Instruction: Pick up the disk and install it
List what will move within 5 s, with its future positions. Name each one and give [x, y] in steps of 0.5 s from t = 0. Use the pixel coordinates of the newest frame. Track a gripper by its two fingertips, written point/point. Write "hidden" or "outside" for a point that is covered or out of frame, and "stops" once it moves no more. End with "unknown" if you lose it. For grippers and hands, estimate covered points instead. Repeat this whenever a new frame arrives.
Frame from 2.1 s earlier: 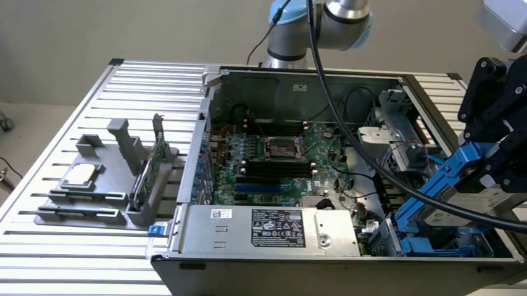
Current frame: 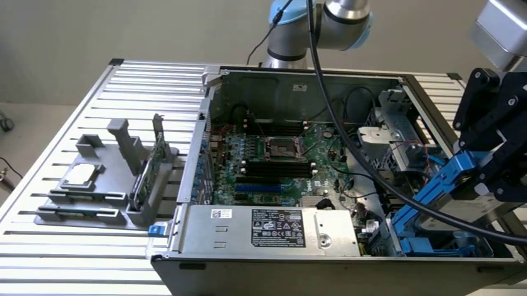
hard disk in blue caddy: [449, 204] [447, 207] [446, 210] [443, 214] [431, 229] [427, 234] stops
gripper: [450, 182]/[460, 201] [449, 184]/[459, 203] [447, 185]/[457, 205] [447, 185]/[457, 205] [446, 182]/[459, 208] [445, 179]/[461, 211] [445, 180]/[461, 212] [444, 185]/[459, 216] [443, 193]/[455, 217] [444, 200]/[453, 218] [446, 203]/[455, 221]

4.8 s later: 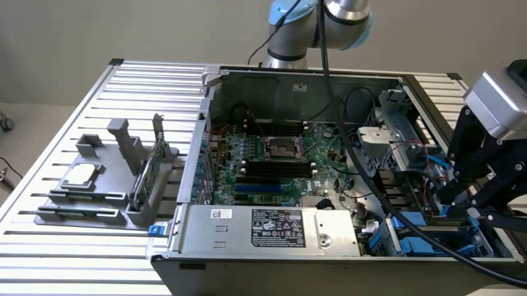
gripper: [445, 202]/[454, 220] [446, 206]/[456, 223] [446, 209]/[456, 226] [443, 211]/[453, 228] [441, 213]/[451, 229] [440, 214]/[449, 231] [437, 216]/[446, 232] [435, 218]/[444, 234] [434, 219]/[443, 235] [432, 221]/[441, 236] [431, 222]/[440, 238]

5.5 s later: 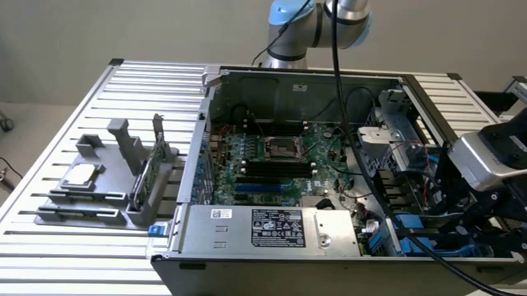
gripper: [435, 218]/[445, 234] [443, 210]/[453, 226] [445, 202]/[455, 218] [446, 197]/[456, 213] stops

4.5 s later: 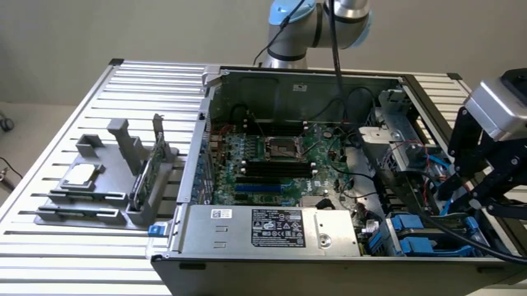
gripper: [447, 195]/[457, 211] [449, 195]/[457, 211] [450, 194]/[458, 211] [452, 194]/[458, 210] [454, 194]/[459, 210] [455, 194]/[460, 210] [457, 194]/[460, 210] [459, 195]/[461, 210] [461, 195]/[461, 210] stops

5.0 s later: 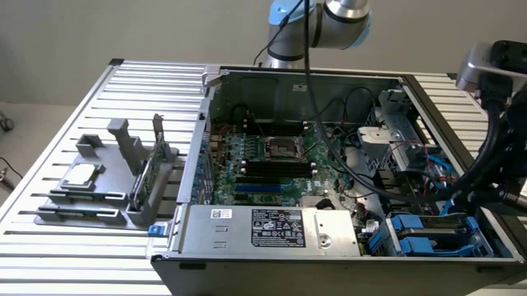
gripper: [465, 196]/[463, 210] [467, 197]/[463, 210] [469, 198]/[464, 210] [471, 199]/[465, 211] [473, 201]/[465, 211] [473, 202]/[464, 212] [473, 204]/[462, 213] [473, 206]/[461, 214] [473, 208]/[460, 215] [472, 210]/[459, 216] [472, 213]/[457, 218]

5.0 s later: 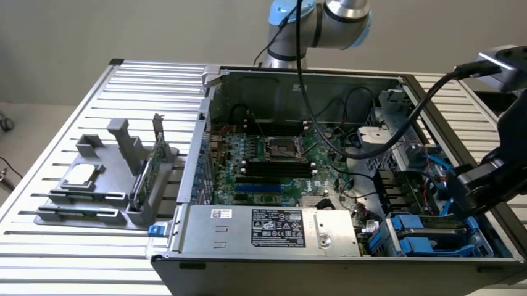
gripper: [472, 213]/[457, 218] [471, 216]/[455, 220] [470, 220]/[453, 221] [469, 223]/[452, 223] [468, 226]/[450, 225] [468, 227]/[450, 225] [469, 227]/[450, 224] [473, 226]/[454, 224] [472, 225]/[454, 222] stops

